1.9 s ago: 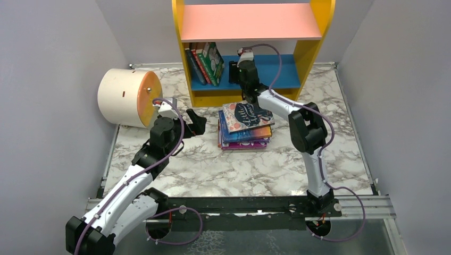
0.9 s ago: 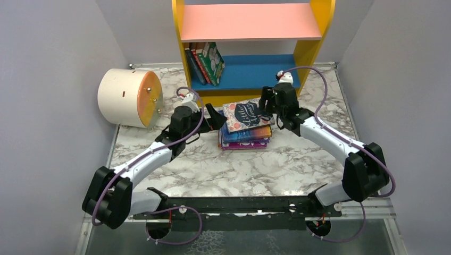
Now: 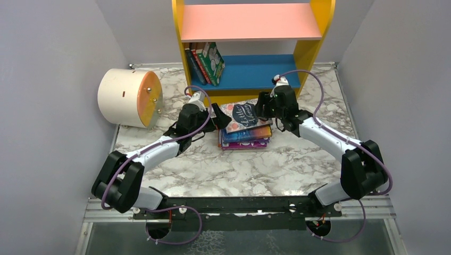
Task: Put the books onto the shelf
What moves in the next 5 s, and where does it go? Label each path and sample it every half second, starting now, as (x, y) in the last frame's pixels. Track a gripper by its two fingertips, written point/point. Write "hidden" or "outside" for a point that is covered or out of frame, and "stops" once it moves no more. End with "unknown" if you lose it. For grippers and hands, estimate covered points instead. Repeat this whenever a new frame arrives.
floral navy book: (246, 116) (238, 118) (231, 118) (231, 113) (230, 95) (229, 96) (229, 98) (230, 98) (236, 94) (237, 84) (232, 65)
robot's left gripper: (215, 121)/(231, 118) (214, 122)/(231, 119) (212, 121)/(220, 118) (214, 113)/(216, 112) (216, 95)/(219, 94) (217, 98)/(221, 97) (219, 100)/(222, 100) (216, 100)/(227, 98) (201, 94)/(218, 90) (181, 106)/(200, 101) (182, 113)/(200, 110)
robot's right gripper: (254, 108)/(267, 108) (243, 114)/(256, 112) (237, 115)/(249, 113) (240, 112)/(252, 109) (238, 121)/(251, 112) (233, 127)/(245, 116) (230, 123)/(239, 115) (235, 118)/(237, 116) (244, 115)/(247, 113) (244, 100)/(248, 99) (238, 76)/(242, 75)

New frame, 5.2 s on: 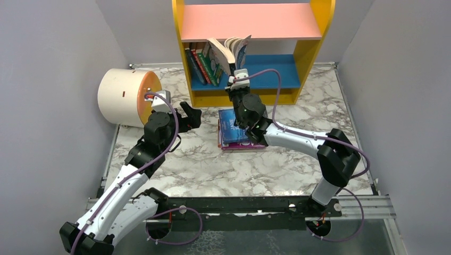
floral navy book: (230, 56) (233, 56) (237, 57) (228, 58) (222, 60) (219, 61) stops
robot's right gripper: (234, 76)/(238, 75) (240, 88)/(244, 87) (238, 77)/(241, 76) (228, 71)/(231, 70) (220, 64)/(223, 64) (216, 64)/(219, 64) (215, 65)/(218, 65) (215, 67)/(218, 66) stops

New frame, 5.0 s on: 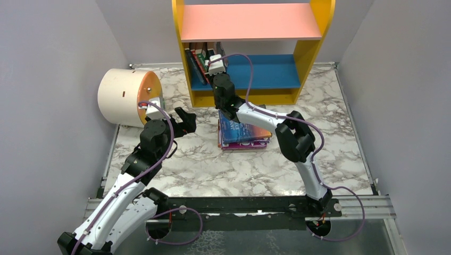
robot's left gripper: (175, 118)/(194, 114) (175, 118)/(194, 114) (175, 118)/(194, 114) (175, 118)/(194, 114) (177, 118)/(196, 114) (181, 114)/(202, 110) (187, 115)/(207, 112) (187, 117)/(207, 115) (187, 118)/(207, 115) (188, 119)/(208, 116) (196, 124)/(215, 122)
robot's right gripper: (215, 70)/(218, 69) (215, 71)/(219, 70) (212, 70)/(219, 68) (212, 73)/(221, 70) (216, 75)/(228, 72) (238, 72)/(251, 70) (236, 71)/(248, 69) (230, 69)/(241, 66) (227, 67)/(238, 64) (233, 70)/(245, 68) (246, 75)/(258, 73)

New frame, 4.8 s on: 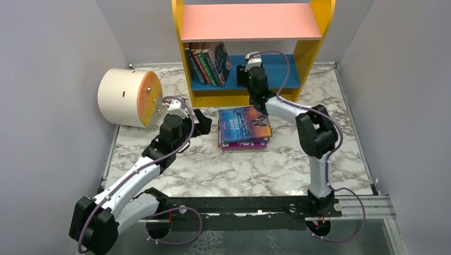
blue and orange book: (245, 125) (245, 125) (245, 125) (242, 125) (239, 125) (239, 123) (235, 116) (232, 112) stops
robot's left gripper: (192, 121)/(211, 119) (204, 130)/(221, 127) (213, 131)/(228, 129) (217, 129)/(232, 126) (218, 128)/(232, 126) (221, 123)/(223, 123) (218, 112)/(221, 111) (217, 108)/(221, 107) stops
robot's right gripper: (239, 73)/(251, 71) (254, 81)/(267, 80) (259, 115)/(271, 115) (257, 121)/(267, 121) (252, 123)/(261, 122) (252, 121)/(261, 120) (262, 108)/(272, 104) (237, 130)/(246, 122) (231, 136)/(239, 127) (230, 131)/(238, 123) (233, 123)/(236, 120)

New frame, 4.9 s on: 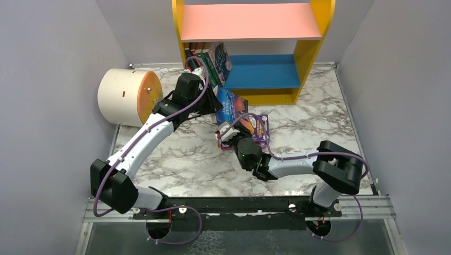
blue and orange book: (233, 111) (237, 111) (247, 108) (250, 100) (245, 100) (242, 106) (241, 95) (241, 84) (241, 84) (242, 94) (243, 102)
robot's left gripper: (218, 107)/(222, 106) (218, 105)/(228, 103) (199, 95)/(215, 92) (196, 108)/(210, 106) (204, 110)/(219, 109) (205, 108)/(219, 108) (201, 109)/(216, 108) (200, 111)/(215, 110) (202, 110)/(218, 110) (211, 92)/(228, 90) (213, 90)/(228, 87)
robot's right gripper: (232, 123)/(237, 119) (240, 124)/(244, 121) (251, 121)/(256, 119) (252, 101)/(258, 100) (245, 110)/(250, 107) (245, 111)/(250, 109) (245, 95)/(250, 93) (241, 86)/(246, 84) (245, 89)/(250, 87) (240, 101)/(245, 98) (240, 105)/(244, 103)

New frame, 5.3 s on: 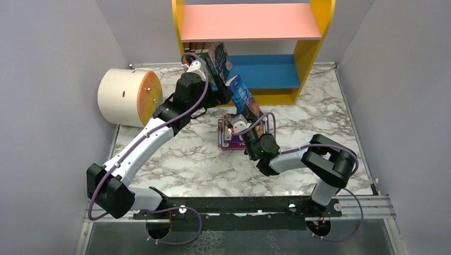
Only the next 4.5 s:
robot's left gripper: (215, 96)/(232, 92) (220, 95)/(238, 92) (225, 93)/(230, 92) (227, 92)/(232, 90) (232, 91)/(237, 90) (230, 93)/(235, 93) (233, 88)/(238, 88) (235, 80)/(240, 80) (239, 84)/(245, 84) (239, 84)/(245, 84)
robot's right gripper: (238, 105)/(242, 103) (231, 108)/(235, 106) (230, 108)/(234, 106) (232, 107)/(236, 105) (225, 101)/(234, 95) (226, 108)/(235, 103) (235, 115)/(245, 110) (233, 117)/(243, 113) (234, 115)/(245, 113) (238, 112)/(247, 111)

